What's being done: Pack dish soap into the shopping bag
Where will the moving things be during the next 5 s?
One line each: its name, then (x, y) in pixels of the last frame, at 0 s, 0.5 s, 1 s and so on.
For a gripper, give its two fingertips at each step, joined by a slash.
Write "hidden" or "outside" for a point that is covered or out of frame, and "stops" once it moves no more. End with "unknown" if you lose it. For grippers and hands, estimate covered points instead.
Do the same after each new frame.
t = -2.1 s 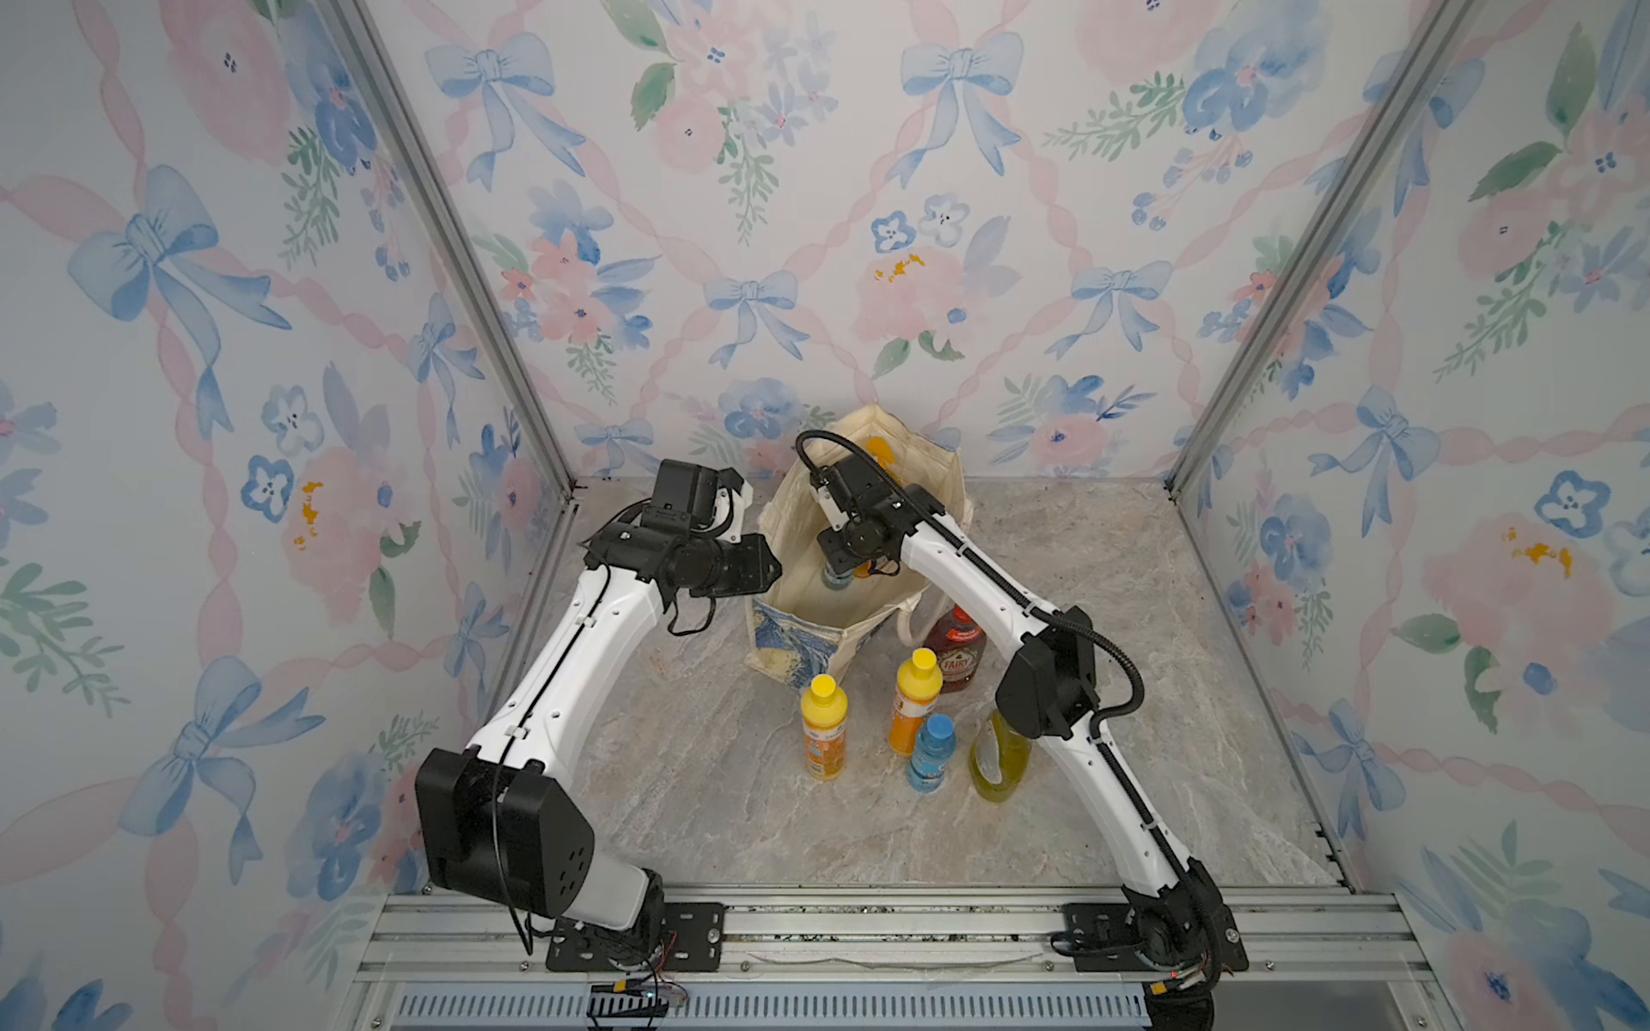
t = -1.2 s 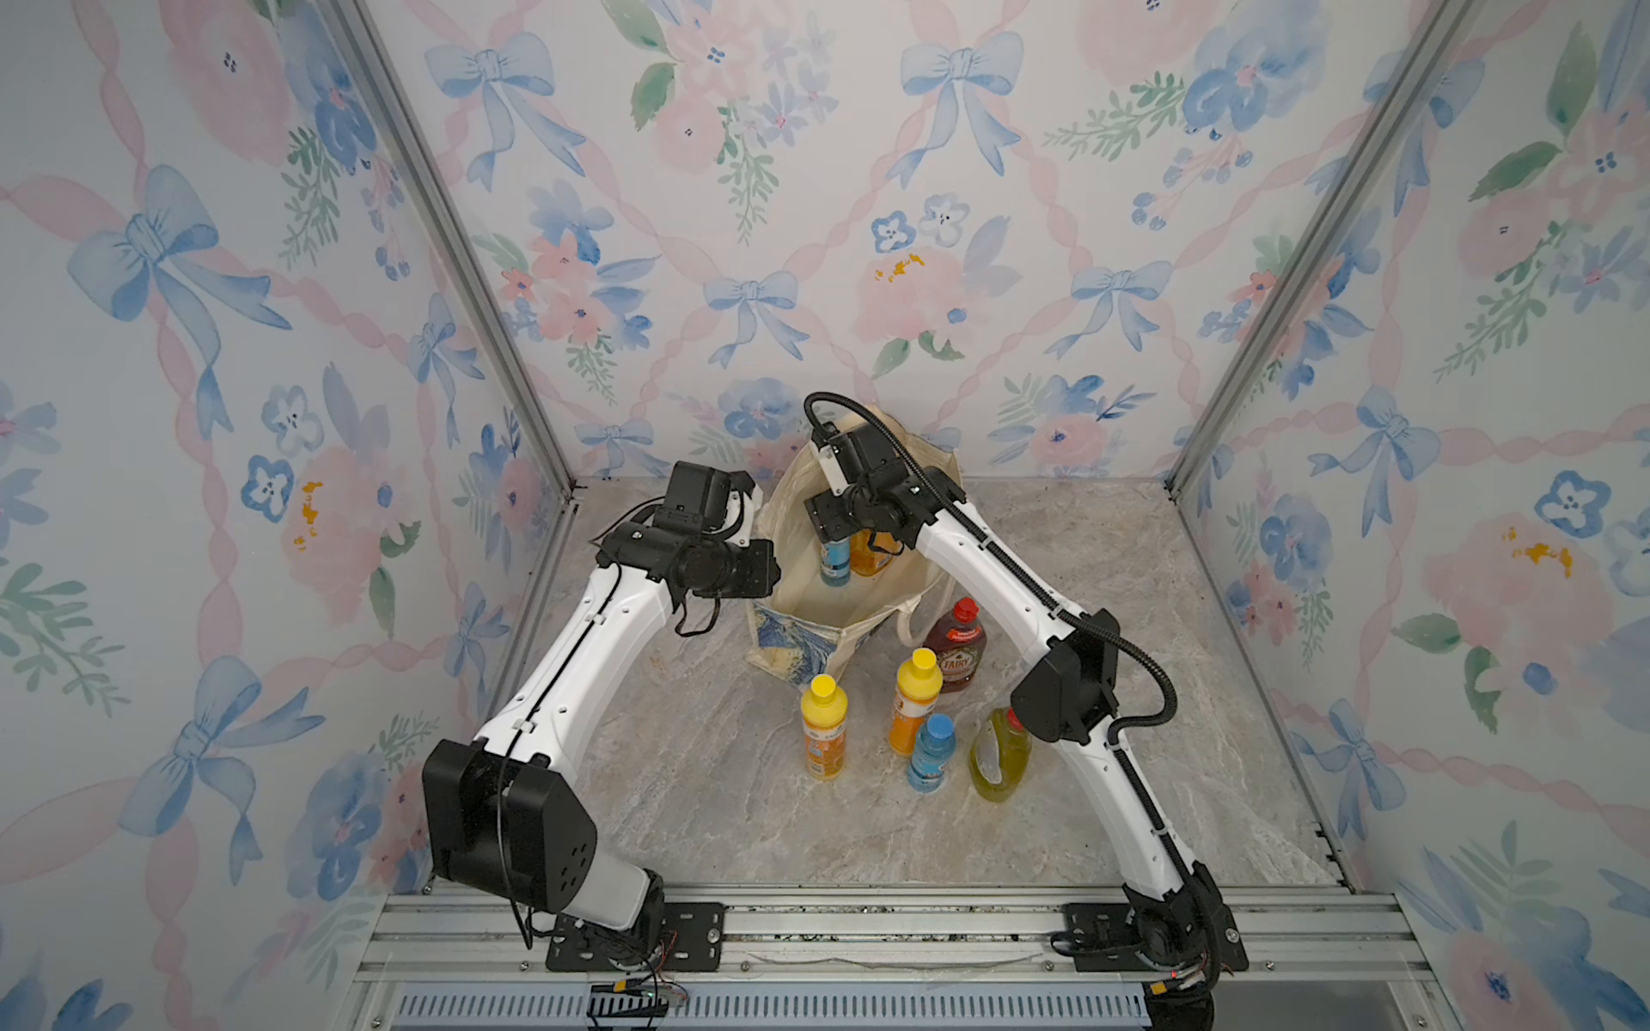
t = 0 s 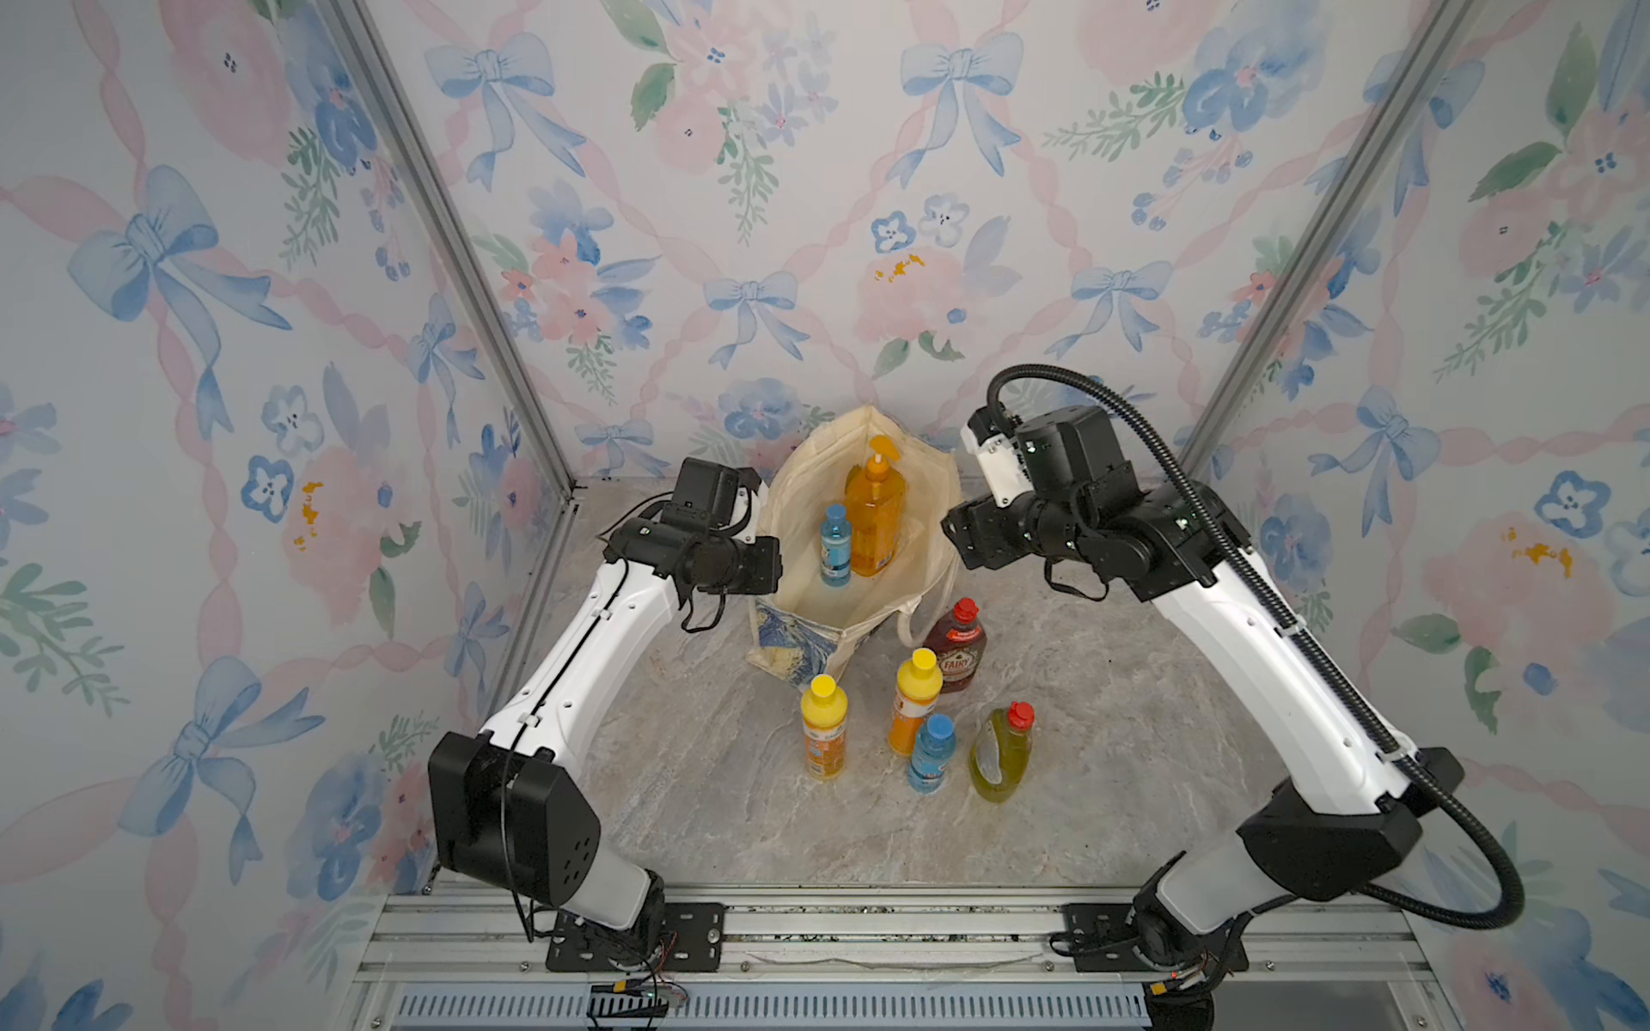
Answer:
dark red soap bottle: (957, 647) (957, 647) (955, 645) (952, 642) (949, 639) (946, 637) (938, 626) (941, 588) stops
robot's right gripper: (945, 524)/(999, 499) (992, 631)/(1053, 611) (959, 645)/(1013, 624) (945, 645)/(994, 624) (936, 629)/(977, 613) (931, 628)/(967, 613) (940, 634)/(963, 625) (957, 629)/(983, 620) (957, 608)/(998, 596) (940, 564)/(981, 549) (939, 556)/(971, 541)

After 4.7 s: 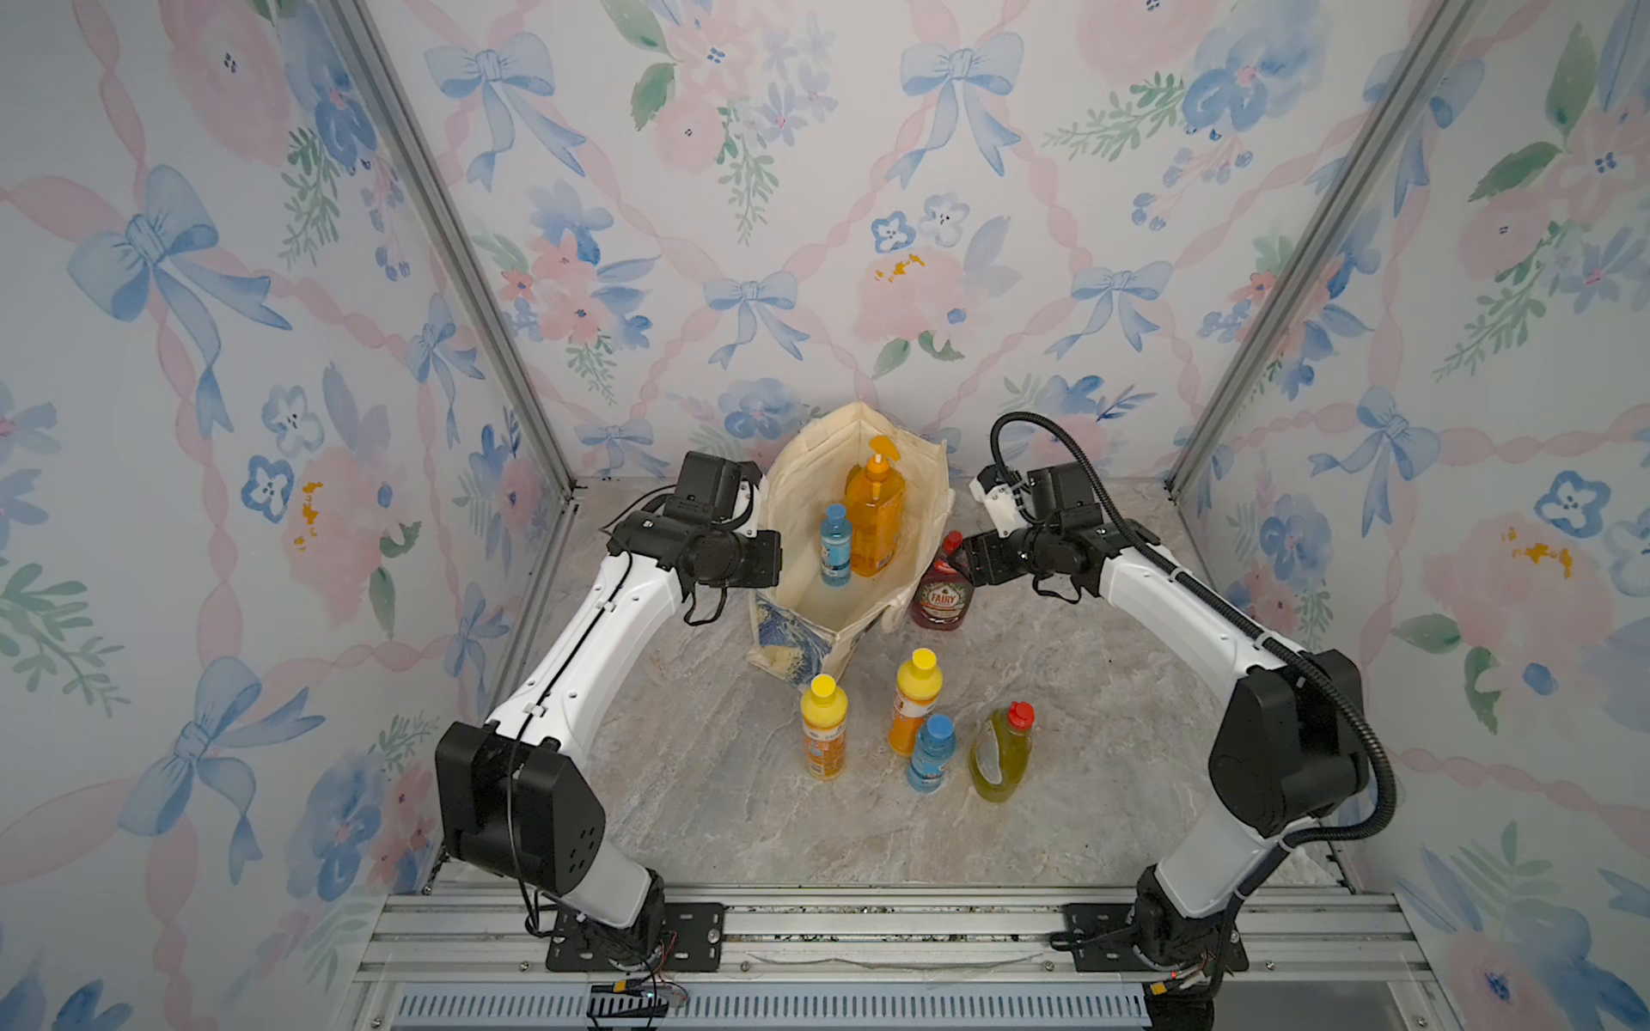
dark red soap bottle: (941, 588) (943, 588) (945, 593) (965, 607) (996, 566) (978, 481) (924, 473) (881, 515) (873, 546) stops
robot's right gripper: (948, 561)/(985, 548) (935, 551)/(962, 537) (931, 545)/(943, 538) (946, 565)/(961, 556) (979, 530)/(997, 521) (976, 389)/(999, 379) (879, 390)/(898, 378) (840, 461)/(857, 451) (844, 489)/(861, 481) (866, 496)/(882, 489) (857, 512)/(869, 500)

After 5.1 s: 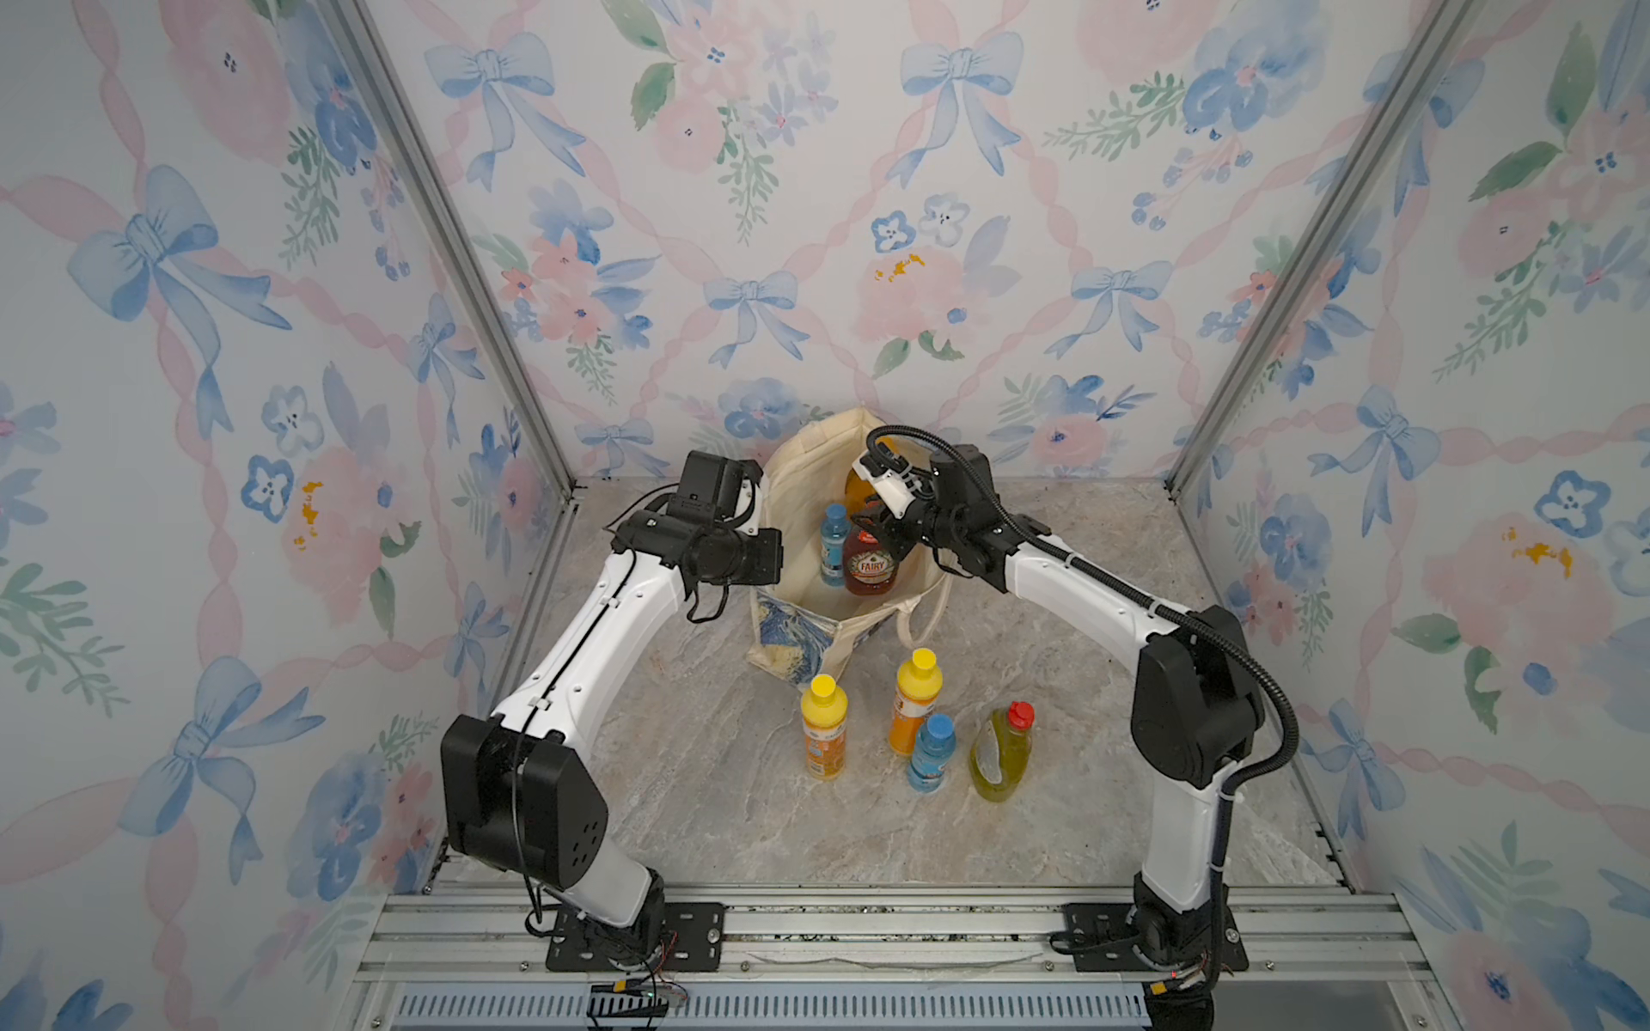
robot's left gripper: (774, 562)/(781, 562) (770, 563)/(775, 563) (770, 564)/(775, 564) (770, 564)/(775, 564) (771, 563)/(775, 563) (770, 563)/(774, 563) (771, 563)/(775, 563) (767, 551)/(796, 551) (826, 517)/(875, 548) (886, 567)/(912, 603) (884, 610)/(907, 649)

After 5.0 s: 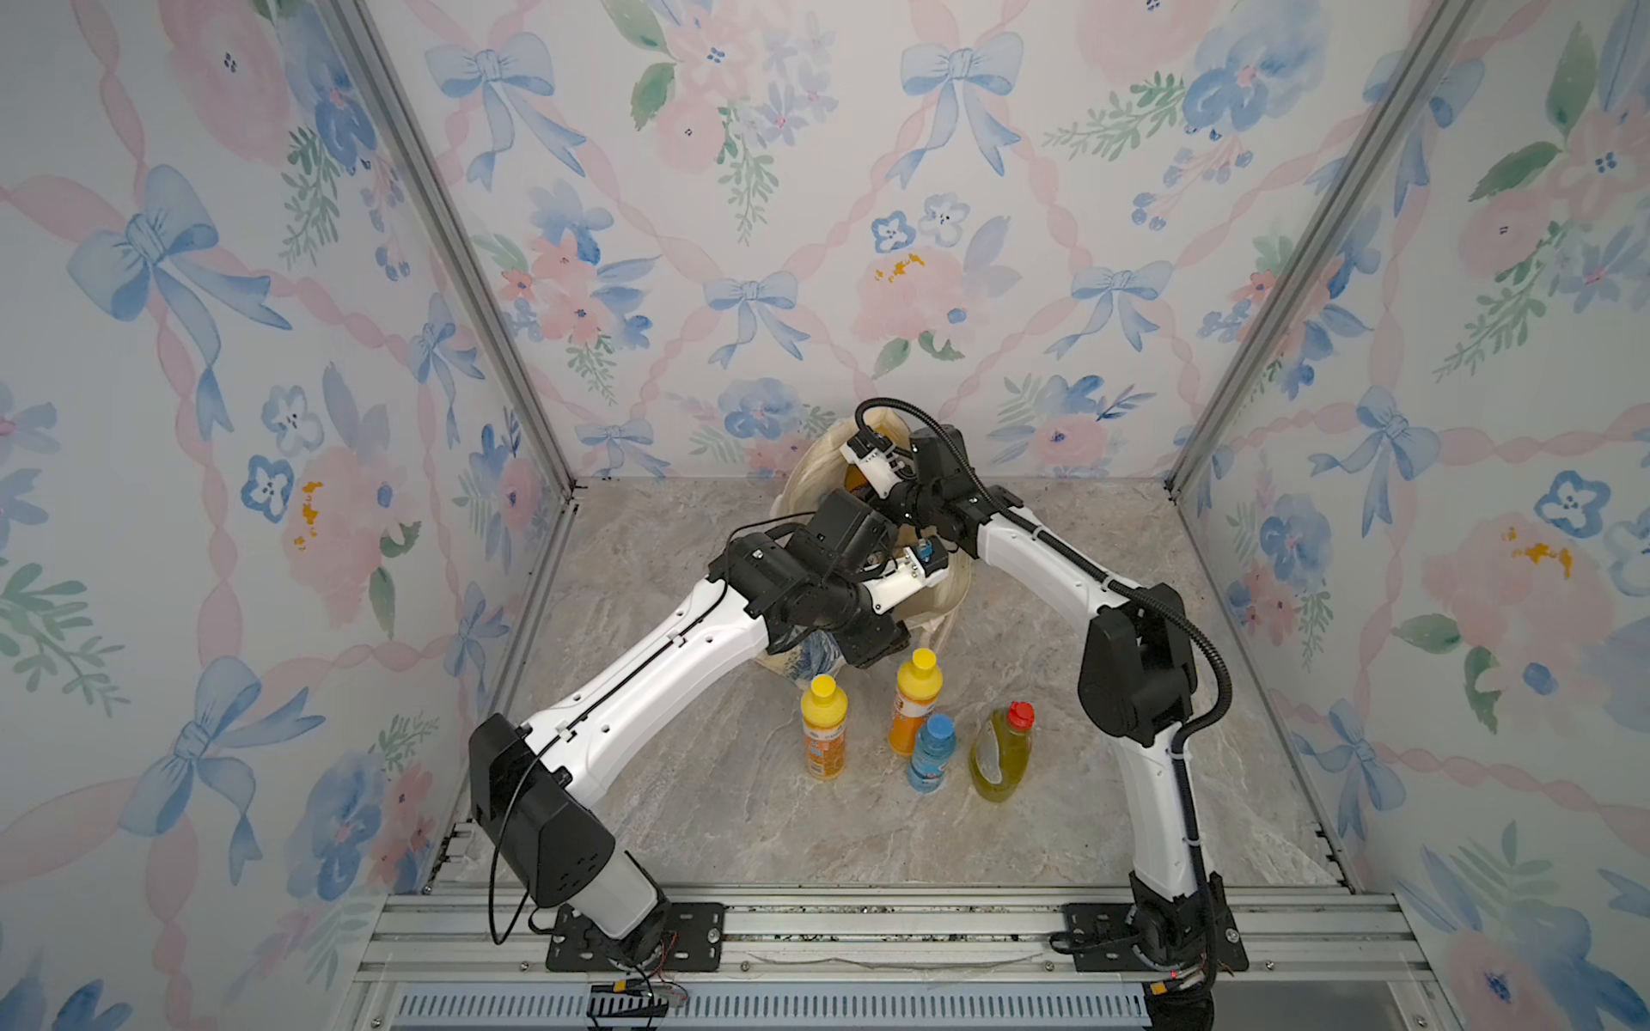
robot's left gripper: (883, 608)/(906, 646) (872, 615)/(890, 643) (861, 619)/(863, 622) (840, 608)/(842, 610) stops
robot's right gripper: (841, 504)/(852, 493) (839, 505)/(850, 494) (840, 505)/(851, 494) (846, 500)/(857, 490) (845, 505)/(855, 494) (842, 508)/(852, 496) (838, 503)/(848, 492) (838, 511)/(849, 499) (841, 509)/(857, 492) (839, 498)/(862, 473) (843, 474)/(872, 447)

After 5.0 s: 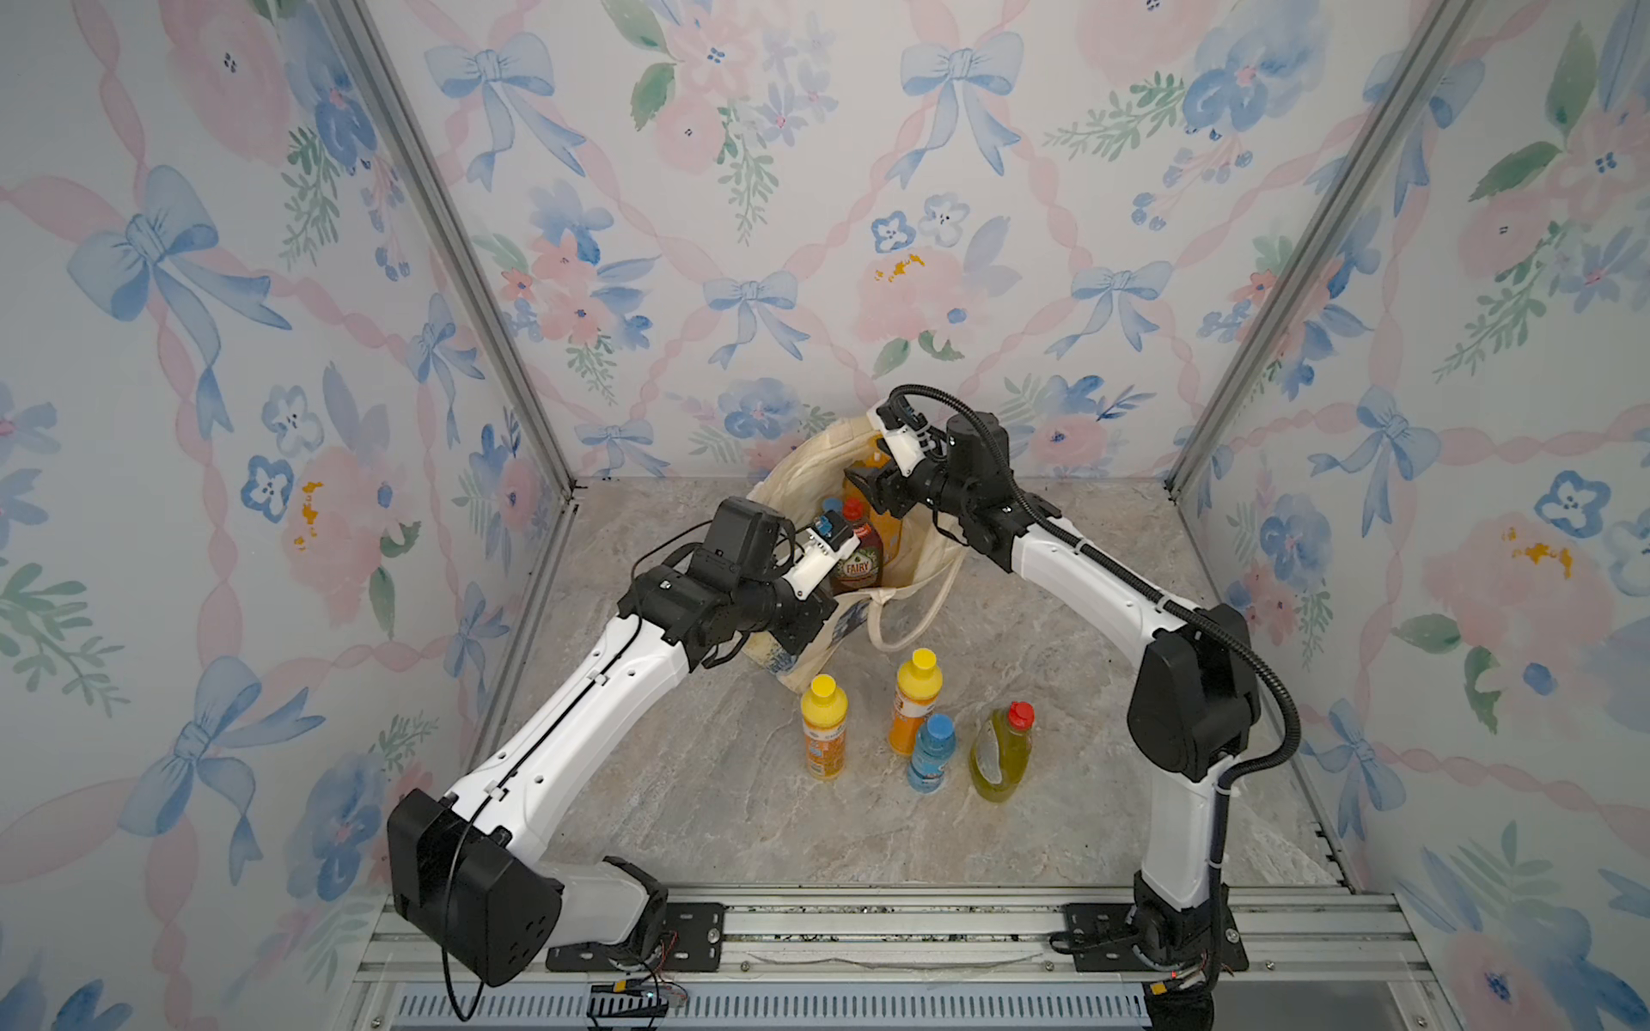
yellow-green soap bottle with red cap: (1003, 753) (1003, 753) (1003, 753) (1003, 753) (999, 753) (1000, 753) (1014, 720) (1017, 595) (927, 557) (859, 533) (832, 540)
robot's right gripper: (845, 472)/(874, 445) (944, 476)/(995, 462) (979, 689)/(1044, 676) (995, 728)/(1048, 728) (987, 717)/(1023, 717) (998, 716)/(1025, 714) (1012, 679)/(1038, 674) (1022, 537)/(1051, 530) (912, 458)/(936, 447) (825, 465)/(843, 454) (793, 481)/(810, 470)

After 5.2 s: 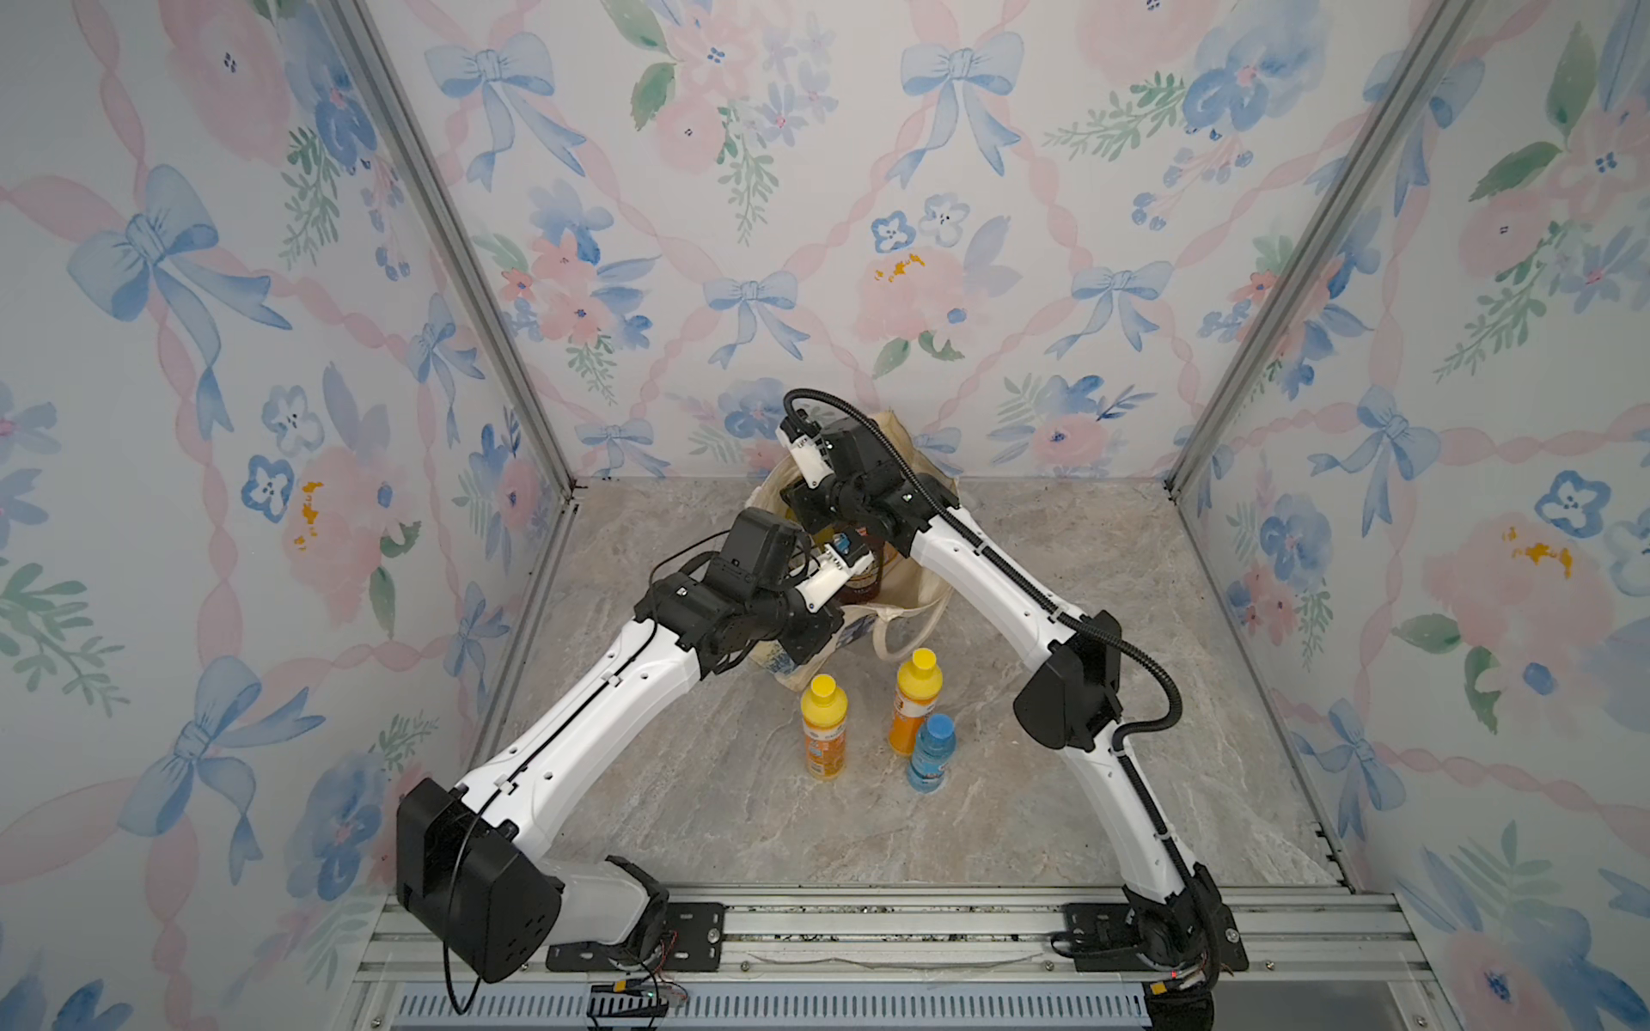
robot's left gripper: (838, 613)/(840, 616) (836, 612)/(838, 614) (835, 611)/(837, 613) (835, 611)/(837, 613) (830, 600)/(842, 614) (824, 544)/(854, 571) (724, 489)/(778, 495) (665, 532)/(741, 517) stops
robot's right gripper: (785, 491)/(802, 480) (780, 517)/(795, 506) (778, 521)/(796, 508) (773, 496)/(805, 473) (787, 454)/(827, 431) (868, 439)/(921, 421) (915, 576)/(982, 548) (894, 678)/(953, 655) (892, 696)/(941, 678) (884, 690)/(935, 670) (882, 679)/(934, 658)

